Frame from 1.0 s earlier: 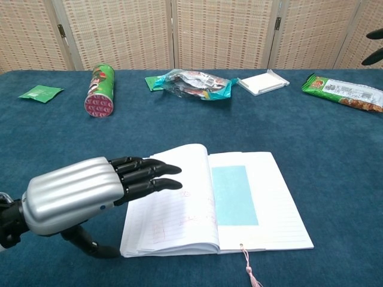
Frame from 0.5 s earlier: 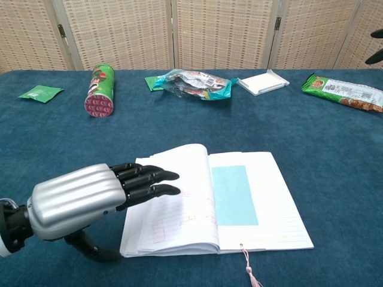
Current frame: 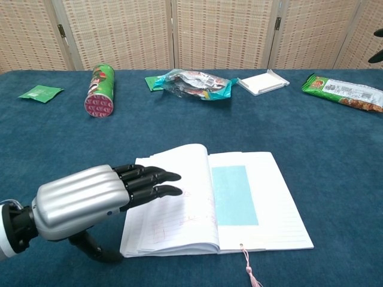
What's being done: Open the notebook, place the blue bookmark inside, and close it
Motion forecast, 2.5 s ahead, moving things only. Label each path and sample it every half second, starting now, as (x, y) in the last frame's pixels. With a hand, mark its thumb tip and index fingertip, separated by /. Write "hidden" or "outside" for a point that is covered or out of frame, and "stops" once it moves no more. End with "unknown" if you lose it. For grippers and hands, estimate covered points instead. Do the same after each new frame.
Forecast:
notebook with yellow and white cover: (214, 203) (216, 202) (219, 196) (241, 190) (259, 194) (262, 196)
left robot hand: (122, 258)/(182, 192) (129, 258)/(188, 191) (140, 239)/(192, 166) (176, 201)/(216, 114) (223, 197)/(263, 107) (210, 183)/(246, 100)
right robot hand: (369, 61)/(375, 33) (372, 60)/(378, 33) (377, 56)/(382, 29) outside outside outside

